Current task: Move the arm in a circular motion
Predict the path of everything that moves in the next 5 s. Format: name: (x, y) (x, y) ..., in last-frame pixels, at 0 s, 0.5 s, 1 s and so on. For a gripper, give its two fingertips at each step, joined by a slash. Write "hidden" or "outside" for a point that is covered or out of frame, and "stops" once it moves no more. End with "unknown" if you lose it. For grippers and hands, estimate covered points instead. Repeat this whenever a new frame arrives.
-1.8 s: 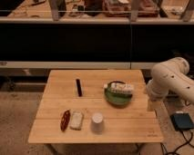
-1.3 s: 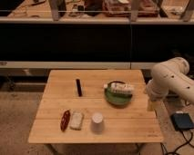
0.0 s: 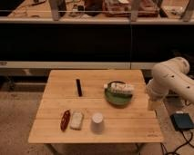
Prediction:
robot's right gripper: (149, 109)/(145, 92) (139, 89)/(136, 73) (118, 83)/(113, 68) (105, 99)/(96, 83) (124, 123)/(112, 105) (157, 116)/(149, 99) (136, 87)/(133, 73) (115, 82)/(110, 68) (107, 96)/(99, 80) (124, 116)/(112, 99) (144, 111)/(134, 95)

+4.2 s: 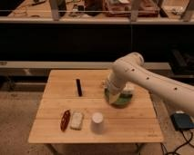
robot's right gripper: (111, 102)/(101, 86) (132, 119)/(120, 102) (145, 101)/(137, 86) (129, 87)/(125, 73) (112, 91)/(106, 78) (119, 113)/(108, 97) (142, 123)/(131, 106) (152, 102)/(146, 86) (130, 87)/(126, 74) (111, 96)/(103, 81) (126, 124)/(115, 107)

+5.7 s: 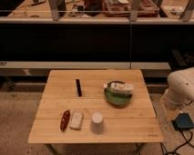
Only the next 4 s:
robot's right gripper: (169, 120)/(161, 102) (134, 87)/(131, 73) (114, 85)/(109, 71) (112, 106)/(103, 90) (133, 123)/(123, 106) (152, 105)/(146, 88) (123, 81)/(119, 67) (101, 86)/(95, 71) (109, 104)/(100, 90)

